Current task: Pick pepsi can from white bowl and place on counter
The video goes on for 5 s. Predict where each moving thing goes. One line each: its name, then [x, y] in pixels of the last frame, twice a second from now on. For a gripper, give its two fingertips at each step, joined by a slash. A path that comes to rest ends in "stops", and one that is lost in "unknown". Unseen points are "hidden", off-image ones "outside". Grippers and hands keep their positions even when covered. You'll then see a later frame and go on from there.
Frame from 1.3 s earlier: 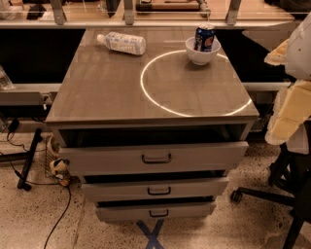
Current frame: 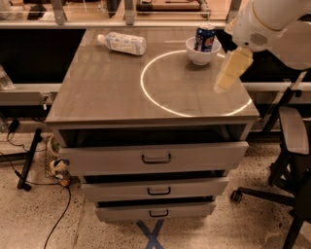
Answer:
blue pepsi can: [205, 40] [205, 40] [205, 40] [205, 40] [205, 40] [205, 40] [205, 40] [202, 40] [200, 37] [196, 32] [186, 24]
robot gripper: [219, 90]/[226, 30] [204, 71]/[218, 18] [201, 61]/[222, 10] [200, 56]/[223, 9] [201, 46]/[229, 6] [197, 47]/[224, 17] [192, 48]/[215, 24] [189, 44]/[201, 28] [189, 38]/[195, 25] [186, 31]/[192, 18] [177, 22]/[183, 9]

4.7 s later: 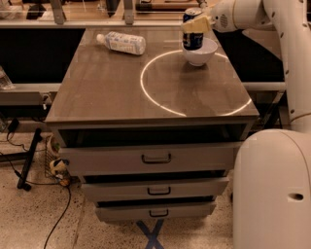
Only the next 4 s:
blue pepsi can: [193, 29] [184, 25] [177, 29] [167, 49] [162, 56] [160, 57] [159, 60] [134, 66] [111, 68]
robot gripper: [183, 28]/[189, 15] [175, 23]/[181, 10] [168, 26]/[174, 14] [159, 48]/[165, 33] [154, 56]/[160, 41] [152, 56]/[158, 41] [152, 56]/[154, 41] [160, 61]/[177, 27] [171, 49]/[192, 11]

